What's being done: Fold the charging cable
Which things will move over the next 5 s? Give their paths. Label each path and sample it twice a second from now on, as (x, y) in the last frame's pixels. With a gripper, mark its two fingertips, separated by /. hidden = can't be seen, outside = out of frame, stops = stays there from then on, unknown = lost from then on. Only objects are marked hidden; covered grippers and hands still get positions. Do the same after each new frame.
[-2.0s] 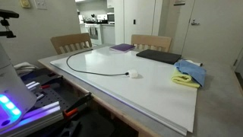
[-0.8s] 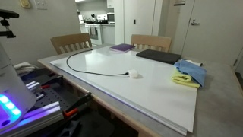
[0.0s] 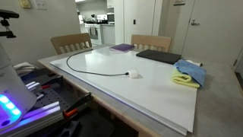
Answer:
gripper: outside outside (73, 13)/(63, 9) (80, 23)/(70, 19) (83, 27)/(73, 23) (83, 31)/(74, 28) (85, 34)/(76, 32) (83, 36)/(75, 33) (83, 35)/(74, 33) (83, 37)/(76, 35) (87, 44)/(80, 43)

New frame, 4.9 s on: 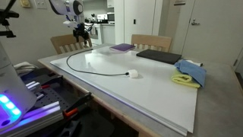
gripper: (86, 44)/(78, 42) (91, 47)/(84, 45) (90, 48)/(84, 46) (90, 50)/(84, 48) (91, 49)/(86, 47) (90, 51)/(85, 48) (90, 50)/(87, 49) (89, 50)/(88, 50) (87, 48)/(87, 48) (90, 44)/(90, 44) (97, 44)/(97, 44)

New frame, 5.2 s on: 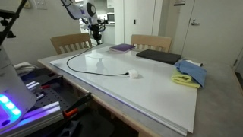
black charging cable: (92, 64) (91, 64) (92, 64) (94, 64) (95, 65) (94, 66) (93, 67) (93, 67) (93, 68) stops
gripper: (99, 44)/(99, 44) (99, 45)/(99, 45) (101, 45)/(101, 45) (112, 47)/(112, 47) (114, 49)/(114, 50) (108, 52)/(108, 52) (106, 52)/(106, 52) (104, 53)/(104, 53) (101, 57)/(102, 57) (106, 61)/(107, 61) (104, 64)/(105, 64)

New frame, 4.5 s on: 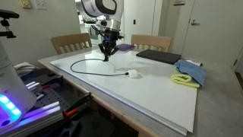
gripper: (106, 61)/(107, 61) (104, 64)/(105, 64) (102, 64)/(106, 65) (100, 62)/(112, 63) (98, 59)/(113, 61) (100, 59)/(114, 60) (105, 60)/(116, 59) (114, 61)/(121, 59) (120, 67)/(126, 64) (121, 68)/(127, 66) (130, 68)/(130, 62)

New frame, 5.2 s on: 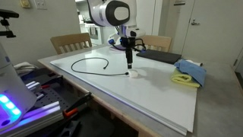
white power adapter: (133, 74) (133, 74) (133, 74) (133, 74) (133, 74) (133, 74) (133, 73) (134, 72) (132, 69) (128, 66) (124, 62)
gripper: (130, 68)/(128, 62) (131, 68)/(129, 61) (136, 66)/(134, 60) (139, 70)/(136, 64) (135, 75)/(131, 68) (132, 75)/(130, 67) (133, 76)/(129, 69) (134, 76)/(132, 71) (134, 73)/(131, 69) (127, 66)/(123, 63) (125, 64)/(121, 62)

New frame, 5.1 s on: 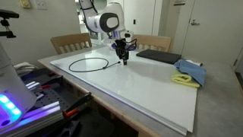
black charging cable: (93, 65) (92, 64) (92, 63) (91, 63) (91, 64) (90, 63) (90, 63) (90, 63) (86, 64) (79, 65) (79, 65)
white power adapter: (123, 61) (120, 58) (117, 55) (116, 55) (111, 55) (109, 55) (107, 55) (106, 55) (102, 55) (97, 55) (96, 55)
gripper: (125, 64)/(121, 62) (121, 60)/(116, 58) (120, 57)/(114, 56) (119, 57)/(113, 56) (114, 57)/(109, 56) (112, 57)/(106, 57) (111, 56)/(105, 56) (109, 56)/(103, 57) (106, 57)/(100, 57) (99, 55)/(93, 56) (99, 54)/(92, 55)

